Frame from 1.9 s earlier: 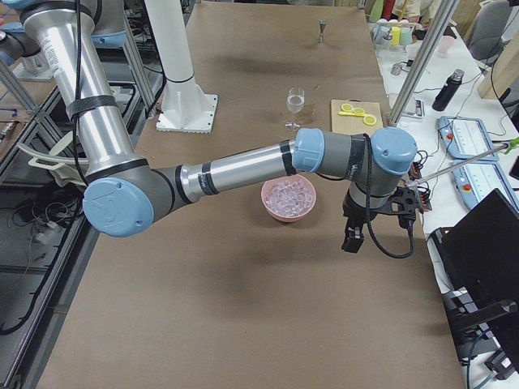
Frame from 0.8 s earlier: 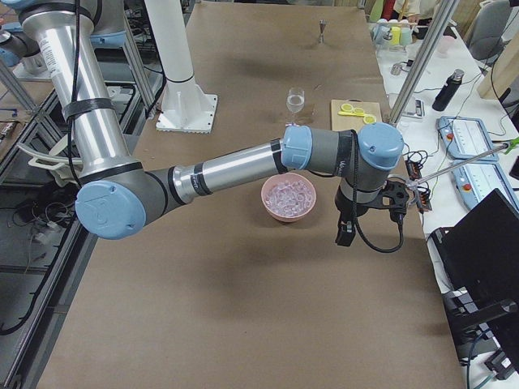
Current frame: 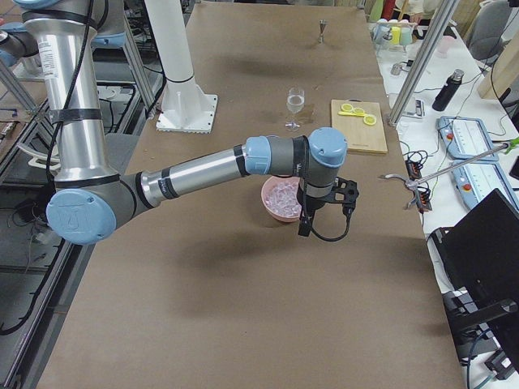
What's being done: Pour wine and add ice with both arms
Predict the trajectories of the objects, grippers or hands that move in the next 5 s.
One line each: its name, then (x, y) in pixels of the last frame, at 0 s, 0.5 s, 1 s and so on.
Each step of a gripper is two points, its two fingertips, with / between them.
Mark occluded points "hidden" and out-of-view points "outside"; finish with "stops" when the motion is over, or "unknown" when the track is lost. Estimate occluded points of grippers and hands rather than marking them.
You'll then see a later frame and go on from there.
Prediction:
robot's left gripper: outside outside outside/(314, 2) (319, 13)/(318, 17) (318, 15)/(317, 20) (319, 15)/(318, 20) (317, 21)/(316, 27) (317, 23)/(316, 29) (319, 26)/(318, 32) stops
robot's right gripper: (308, 206)/(304, 232) (306, 204)/(301, 229) (304, 188)/(296, 210) (294, 176)/(287, 197) (289, 176)/(284, 196) (285, 175)/(284, 195) (278, 183)/(278, 200) (275, 185)/(276, 199) (273, 188)/(274, 201) (272, 190)/(273, 204) (273, 193)/(274, 204)

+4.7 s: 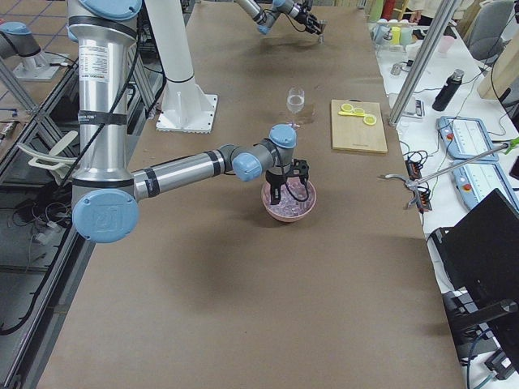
steel jigger: (322, 31) (322, 31) (322, 31) (322, 31) (322, 31) hidden hidden hidden hidden hidden (340, 14)
clear ice cube: (276, 203) (276, 203) (277, 201) (278, 199) (287, 177) (297, 152) (305, 131) (310, 124) (312, 125) stops
robot's left gripper: (319, 27)/(318, 33) (321, 28)/(320, 34) (323, 29)/(322, 35) (322, 29)/(321, 35) (323, 30)/(322, 35) (323, 30)/(322, 35) (322, 30)/(322, 34) (322, 31)/(322, 33) (323, 31)/(323, 33) (328, 27)/(328, 29) (335, 19)/(335, 21)
robot's right gripper: (273, 192)/(274, 204) (273, 194)/(274, 203) (274, 197)/(274, 201) (275, 196)/(275, 200) (285, 177)/(285, 182) (298, 140)/(298, 145) (307, 121)/(307, 125) (310, 119)/(310, 124) stops

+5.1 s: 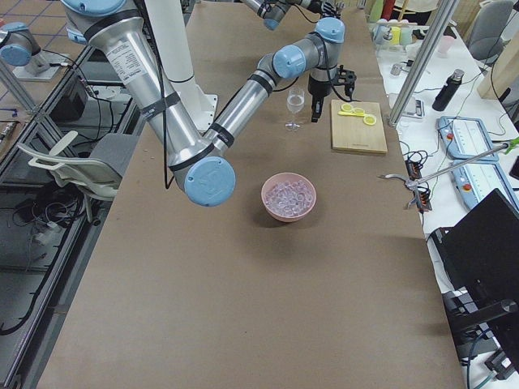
steel jigger: (340, 14) hidden hidden hidden hidden hidden hidden hidden hidden (305, 70) (304, 71)
clear ice cube: (315, 122) (319, 121) (322, 119) (324, 115) stops
robot's left gripper: (338, 15)/(338, 18) (344, 3)/(343, 6) (329, 24)/(329, 28) (315, 39)/(314, 43) (315, 43)/(314, 48) (316, 43)/(316, 48) (316, 45)/(316, 50) (310, 52)/(309, 57) (308, 60)/(307, 65) stops
robot's right gripper: (314, 117)/(314, 122) (318, 116)/(318, 121) (321, 115)/(322, 119) (323, 110)/(324, 114) stops

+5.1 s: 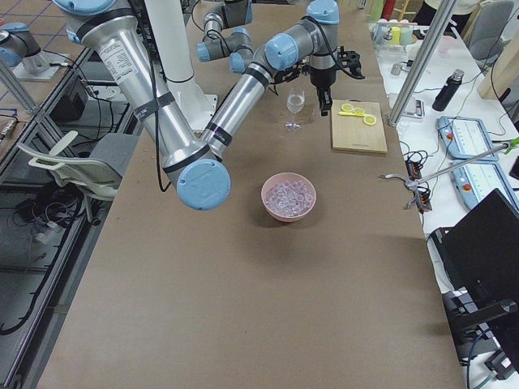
steel jigger: (304, 71) hidden (335, 25) (338, 22) (341, 18) (345, 14) hidden hidden hidden hidden hidden
clear ice cube: (325, 115) (324, 115) (319, 111) (316, 104) (316, 97) (315, 91) (310, 91) (305, 91) (300, 91) stops
robot's left gripper: (309, 63)/(308, 68) (309, 55)/(308, 60) (322, 35)/(321, 40) (345, 17)/(344, 20) (346, 15)/(346, 18) (336, 18)/(336, 21) (330, 17)/(330, 19) (327, 20)/(327, 22) (321, 28)/(320, 30) (316, 29)/(316, 31) (314, 30)/(313, 32)
robot's right gripper: (323, 111)/(324, 115) (322, 110)/(324, 114) (318, 107)/(319, 111) (309, 93)/(309, 97) (315, 88)/(315, 92) (312, 87)/(312, 91) (302, 85)/(302, 89) stops

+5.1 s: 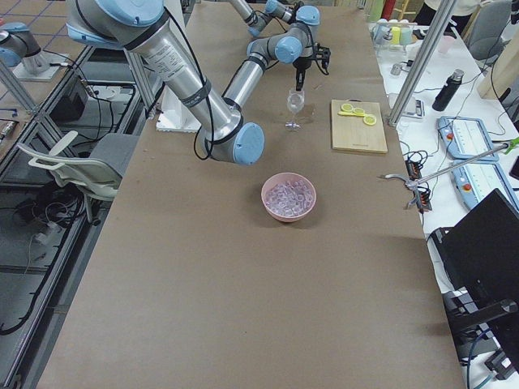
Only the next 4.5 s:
clear ice cube: (298, 92) (296, 99) (295, 104) (295, 104) hidden hidden hidden hidden hidden (295, 104)
robot's left gripper: (313, 30)/(313, 32) (313, 30)/(312, 33) (310, 28)/(309, 34) (304, 25)/(302, 33) (301, 9)/(299, 16) outside outside stops
robot's right gripper: (298, 86)/(298, 91) (300, 85)/(299, 92) (312, 94)/(312, 103) (319, 121)/(319, 131) (305, 152)/(306, 163) (298, 180)/(301, 192) (299, 182)/(301, 194) (298, 177)/(302, 195) (304, 172)/(306, 194) (313, 211)/(317, 239)

